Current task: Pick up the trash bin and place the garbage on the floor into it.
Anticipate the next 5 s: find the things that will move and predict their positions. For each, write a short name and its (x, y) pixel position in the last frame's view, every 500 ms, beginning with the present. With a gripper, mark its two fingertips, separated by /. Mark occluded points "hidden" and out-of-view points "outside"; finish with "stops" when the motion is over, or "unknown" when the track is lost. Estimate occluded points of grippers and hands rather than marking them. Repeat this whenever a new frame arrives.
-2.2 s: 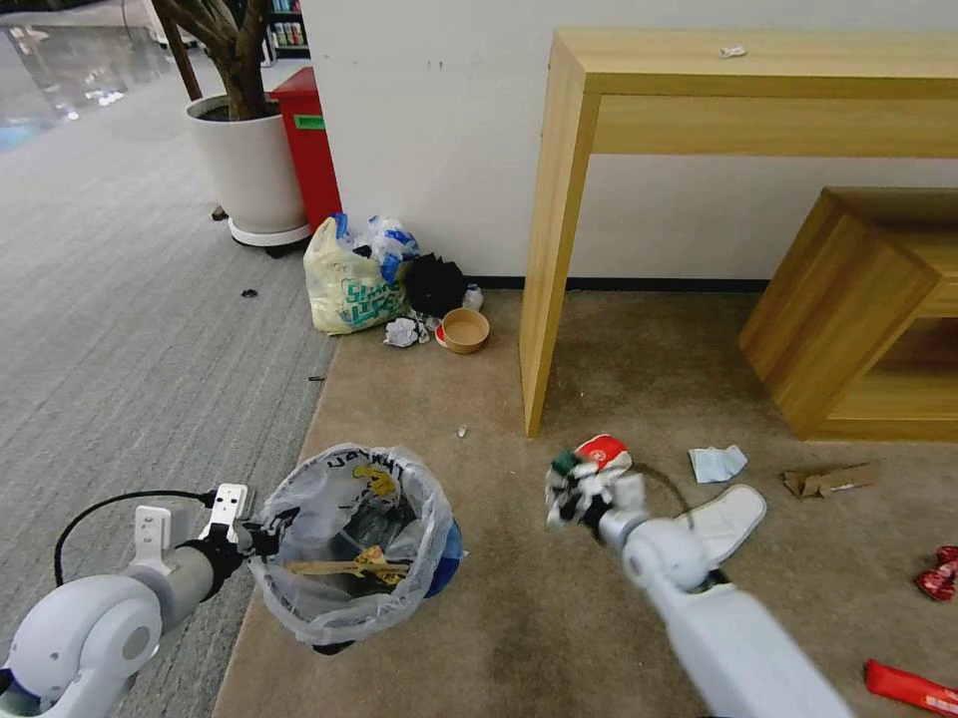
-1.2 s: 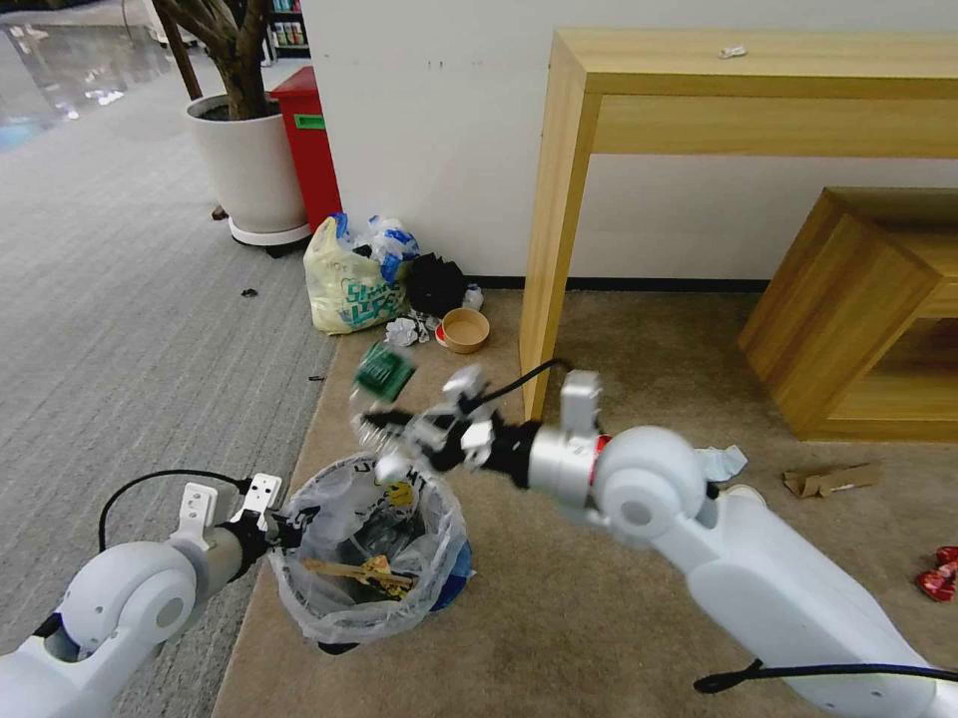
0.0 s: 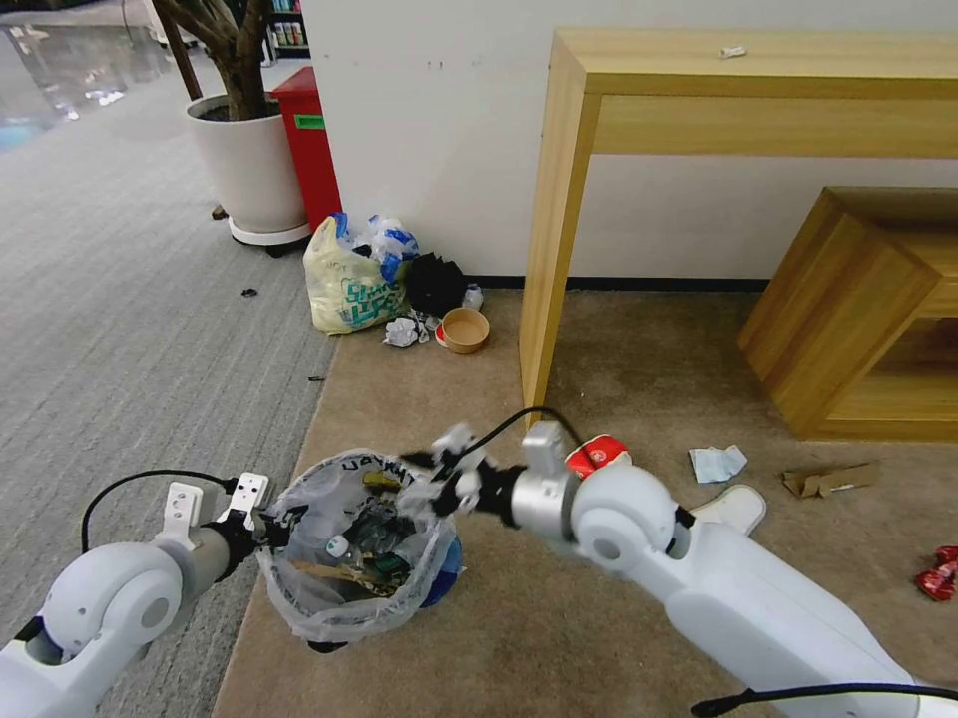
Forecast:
trash bin with plastic liner: (359, 549) (359, 543) (365, 546) (362, 550) (366, 560) (369, 568) (371, 572) stops
plastic bottle with green label: (371, 561) (373, 555) (377, 555) (373, 558) (378, 565) (381, 573) (383, 577) stops
white slipper: (716, 527) (716, 527) (716, 527) (716, 527) (693, 527) (648, 527) (599, 527) (574, 527) (570, 527) (572, 533) (573, 546)
crushed red paper cup: (596, 461) (596, 461) (596, 461) (596, 461) (575, 461) (533, 461) (489, 462) (466, 462) (463, 462) (464, 467) (464, 478)
light blue face mask: (717, 464) (717, 464) (717, 464) (717, 464) (695, 464) (654, 464) (609, 465) (586, 465) (582, 465) (583, 470) (585, 481)
long red wrapper: hidden (921, 691) (921, 691) (921, 691) (904, 692) (869, 694) (813, 695) (775, 697) (768, 697) (770, 705) (765, 713)
robot's left gripper: (305, 511)/(305, 511) (303, 509)/(303, 510) (307, 511)/(307, 511) (299, 515)/(299, 515) (303, 524)/(304, 524) (307, 531)/(307, 531) stops
robot's right gripper: (403, 457)/(372, 487) (544, 418)/(496, 447) (580, 448)/(529, 473) (589, 455)/(534, 476) (594, 464)/(538, 484) (594, 468)/(538, 489) (594, 473)/(539, 493) (604, 480)/(549, 500) (604, 488)/(551, 508) (601, 491)/(548, 511) (597, 493)/(544, 514)

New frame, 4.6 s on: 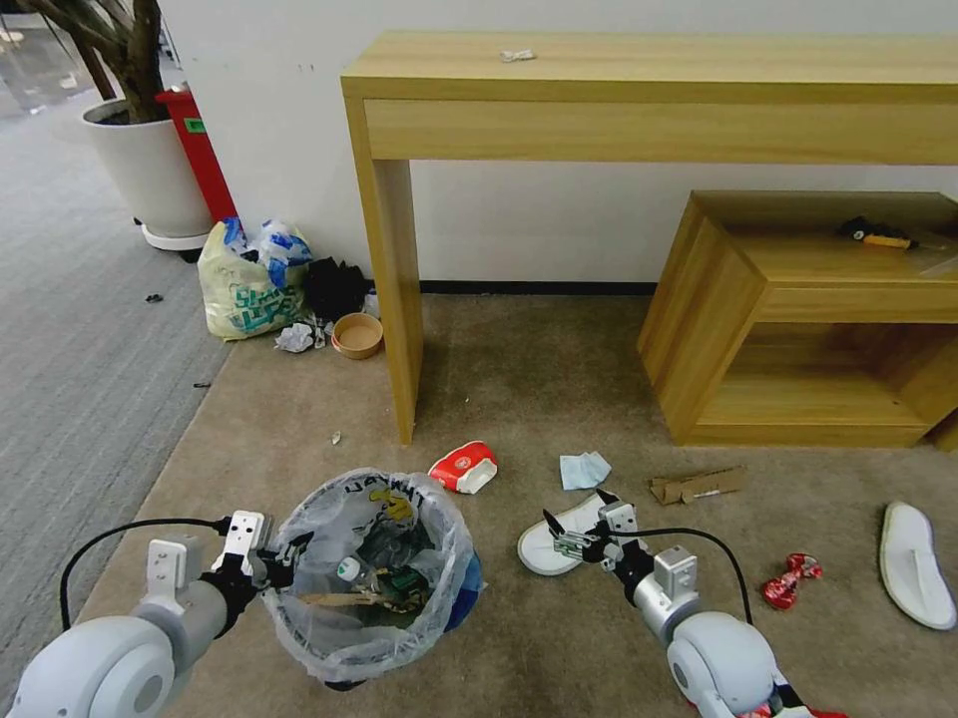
white slipper: (572, 534) (573, 549) (575, 555) (575, 555) (575, 555) (574, 556) (573, 557) (576, 554) (589, 529) (586, 449) (542, 364)
long red wrapper: (771, 708) (763, 715) hidden hidden hidden hidden hidden hidden hidden (718, 712) (718, 712)
robot's left gripper: (310, 537)/(310, 537) (309, 536)/(309, 537) (305, 536)/(305, 536) (306, 538)/(306, 538) (305, 538)/(305, 538) (307, 536)/(308, 536) (308, 536)/(308, 536) (310, 536)/(310, 536) (309, 534)/(310, 534) (313, 528)/(313, 528) (325, 524)/(326, 524)
robot's right gripper: (599, 491)/(546, 512) (597, 494)/(544, 514) (606, 536)/(555, 541) (618, 577)/(566, 567) (599, 564)/(561, 550) (590, 568)/(559, 550) (582, 570)/(557, 554) (572, 560)/(572, 560) (589, 542)/(589, 542) (583, 461)/(583, 461) (547, 379)/(547, 379)

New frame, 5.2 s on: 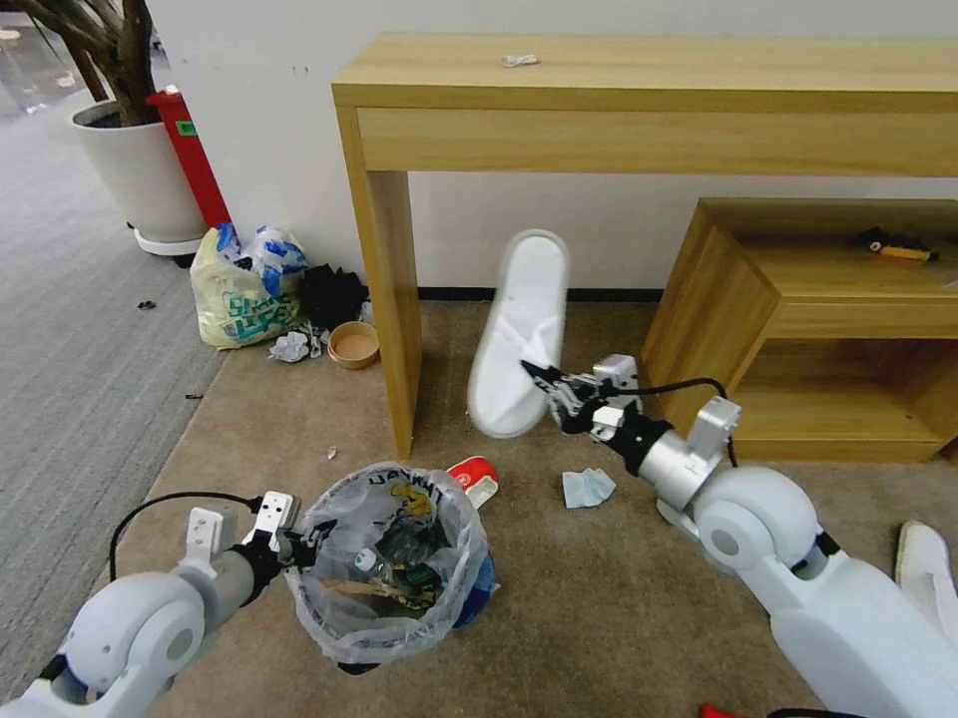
trash bin with plastic liner: (389, 565) (389, 533) (386, 527) (382, 521) (369, 524) (352, 530) (348, 523) (336, 512) (323, 499) stops
plastic bottle with green label: (398, 573) (398, 543) hidden hidden hidden hidden hidden hidden hidden hidden hidden
white slipper: (518, 335) (413, 352) (401, 414) (388, 477) (367, 524) (347, 536) (343, 529) (332, 519) (318, 507) stops
robot's left gripper: (334, 524)/(334, 524) (338, 493)/(338, 493) (339, 477)/(339, 477) (340, 477)/(341, 477) (326, 482)/(327, 482) (303, 489)/(303, 489) (303, 489)/(303, 489) (281, 473)/(281, 473) (271, 462)/(271, 462) stops
robot's right gripper: (518, 363)/(517, 363) (425, 384)/(425, 384) (379, 439)/(379, 440) (376, 466)/(374, 470) (399, 439)/(376, 481) (505, 389)/(460, 421) (510, 465)/(464, 468) (504, 483)/(460, 472) (501, 489)/(462, 475) (494, 483)/(478, 477) (484, 478)/(481, 477)

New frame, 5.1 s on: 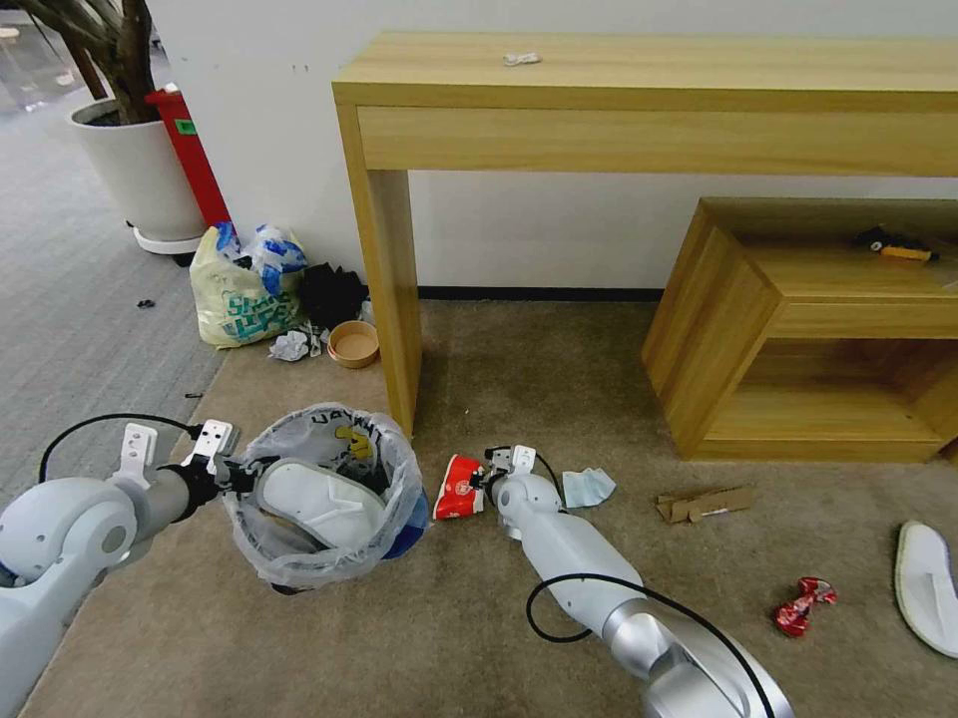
trash bin with plastic liner: (326, 497) (338, 503) (349, 512) (360, 525) (371, 535) (376, 533) (380, 531) (378, 532) (375, 527) stops
white slipper: (322, 506) (333, 511) (344, 519) (356, 532) (367, 542) (373, 540) (375, 539) (374, 541) (370, 537) stops
crushed red paper cup: (461, 488) (482, 442) (469, 417) (407, 423) (347, 435) (351, 479) (372, 516) (394, 519) (406, 512) stops
robot's left gripper: (276, 461)/(276, 461) (285, 463)/(285, 463) (311, 478)/(311, 478) (327, 480)/(327, 481) (332, 485)/(332, 486) (339, 481)/(339, 481) (341, 480)/(341, 481) (340, 483)/(340, 483) (332, 479)/(332, 480) stops
robot's right gripper: (479, 476)/(479, 476) (498, 439)/(497, 439) (525, 366)/(524, 366) (436, 351)/(435, 352) (350, 414)/(350, 415) (354, 478)/(355, 480) (368, 494)/(375, 508) (369, 452)/(387, 507) (412, 387)/(403, 463) (561, 378)/(520, 410) (621, 457)/(580, 473)

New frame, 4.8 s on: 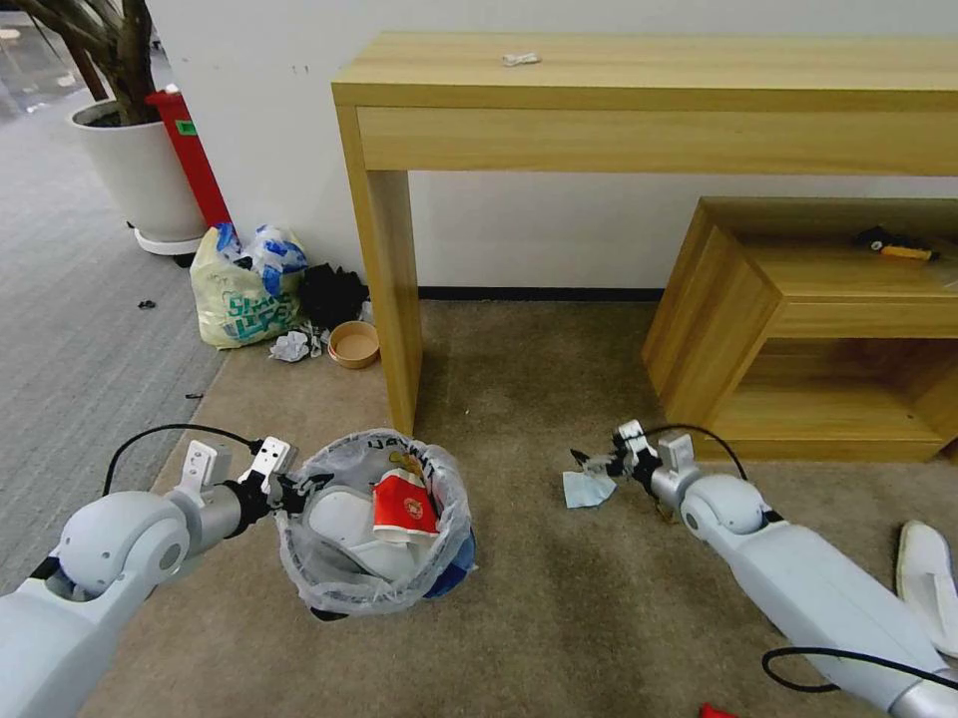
trash bin with plastic liner: (374, 524) (371, 525) (370, 525) (370, 526) (369, 525) (373, 525) (380, 527) (383, 527) (380, 527) (379, 534) (379, 546)
white slipper: (367, 534) (364, 535) (362, 535) (362, 535) (361, 535) (366, 535) (372, 538) (374, 537) (372, 538) (371, 545) (371, 556)
crushed red paper cup: (404, 507) (400, 509) (400, 509) (400, 509) (398, 509) (404, 509) (410, 511) (413, 510) (411, 510) (411, 517) (413, 527)
light blue face mask: (588, 488) (588, 488) (581, 488) (578, 485) (596, 445) (522, 378) (401, 407) (384, 457) (374, 493) (368, 512) (367, 523)
robot's right gripper: (615, 433)/(574, 452) (617, 470)/(578, 485) (583, 488)/(556, 498) (578, 488)/(571, 490) (589, 454)/(589, 454) (532, 384)/(531, 384) (396, 397)/(396, 397) (380, 466)/(374, 476) (396, 454)/(370, 498) (485, 384)/(438, 421) (597, 392)/(542, 415)

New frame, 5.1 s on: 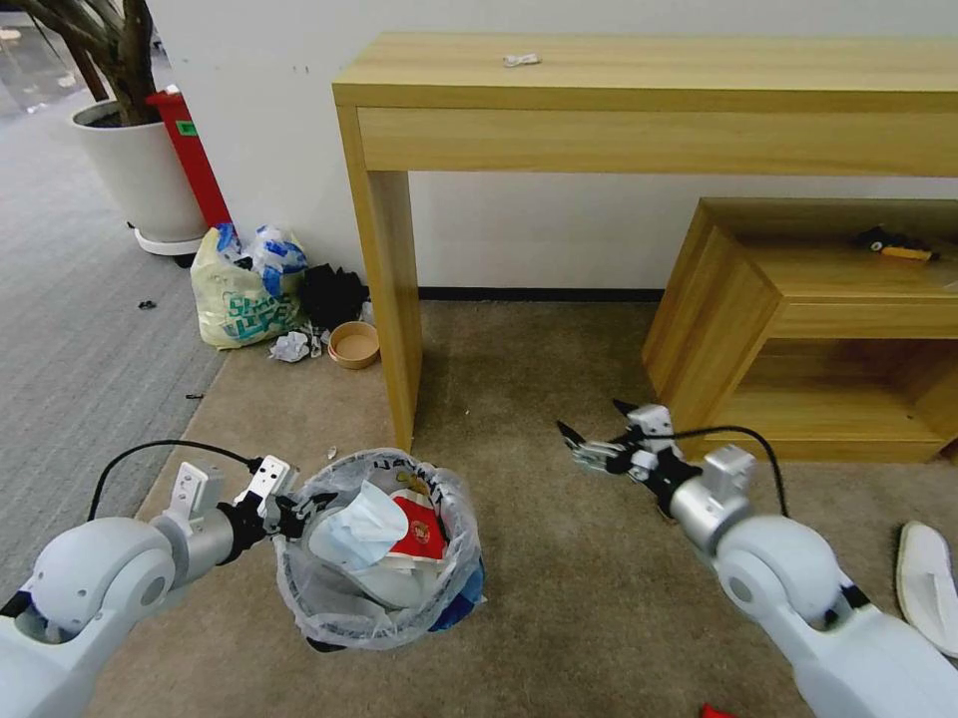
long red wrapper: (718, 712) (696, 714) (650, 715) (650, 715) (650, 715) (650, 715) (653, 711) (670, 689) (686, 667) (649, 565) (594, 453)
robot's right gripper: (621, 405)/(565, 426) (647, 414)/(589, 433) (654, 451)/(608, 489) (655, 588)/(635, 653) (702, 685)/outside (706, 715)/outside outside outside (673, 696)/(672, 698) (620, 532)/(619, 533) (528, 384)/(527, 385)

